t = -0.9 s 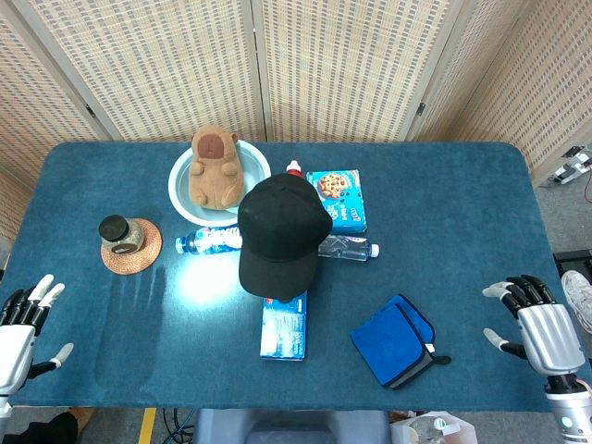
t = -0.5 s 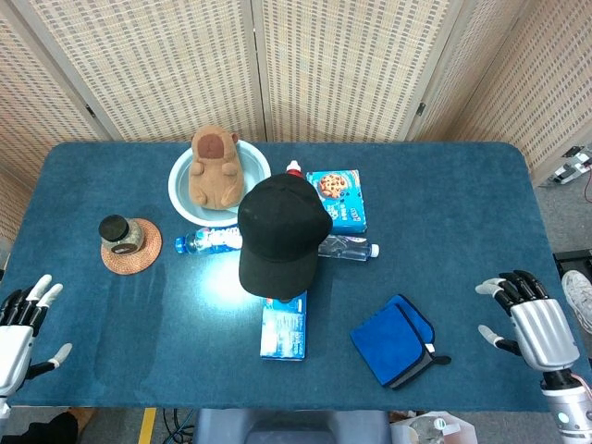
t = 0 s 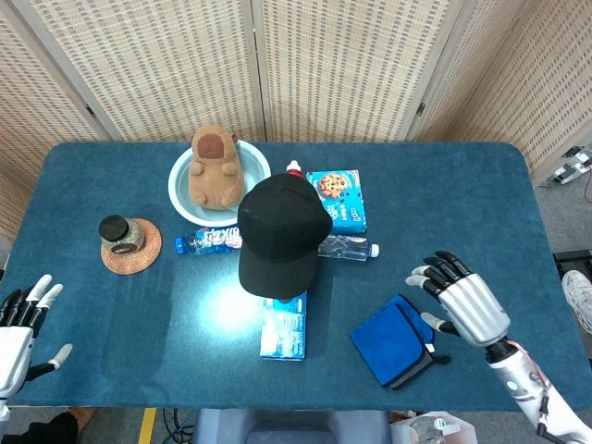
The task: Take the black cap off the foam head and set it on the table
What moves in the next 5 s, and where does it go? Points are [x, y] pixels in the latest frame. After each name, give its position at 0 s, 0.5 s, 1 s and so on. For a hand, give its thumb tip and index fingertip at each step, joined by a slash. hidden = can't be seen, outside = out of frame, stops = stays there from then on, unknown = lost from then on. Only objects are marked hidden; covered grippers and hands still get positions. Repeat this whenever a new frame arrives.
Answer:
black cap: [282, 235] [282, 235] [282, 235] [282, 235] [280, 232] [283, 229] [279, 220] [276, 203] [278, 176] [317, 149] [378, 166]
right robot hand: [423, 315]/[407, 281] [353, 304]/[329, 277] [321, 299]/[296, 276] [303, 294]/[279, 274] [290, 291]/[270, 275] [290, 285]/[274, 270] [290, 266]/[274, 250] [300, 232]/[285, 213] [322, 188]/[313, 170] [371, 164]/[364, 143] [427, 172]/[421, 154]

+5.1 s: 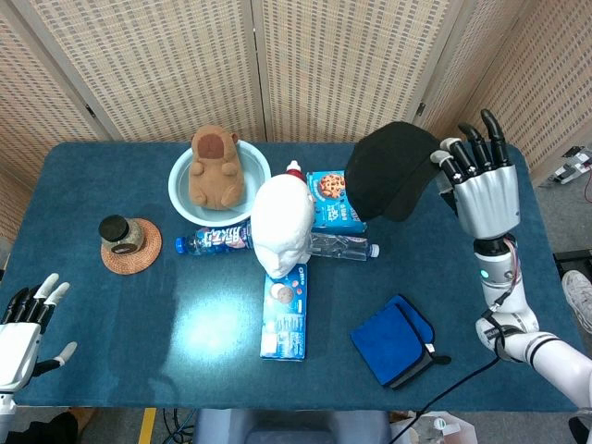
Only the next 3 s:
black cap: [390, 171] [395, 193] [393, 211] [398, 225] [409, 235] [416, 249] [416, 257]
right robot hand: [438, 175]/[432, 157] [431, 193]/[426, 178] [425, 219]/[421, 205] [428, 242]/[424, 228] [443, 268]/[432, 225] [457, 291]/[441, 229] [462, 299]/[447, 241]

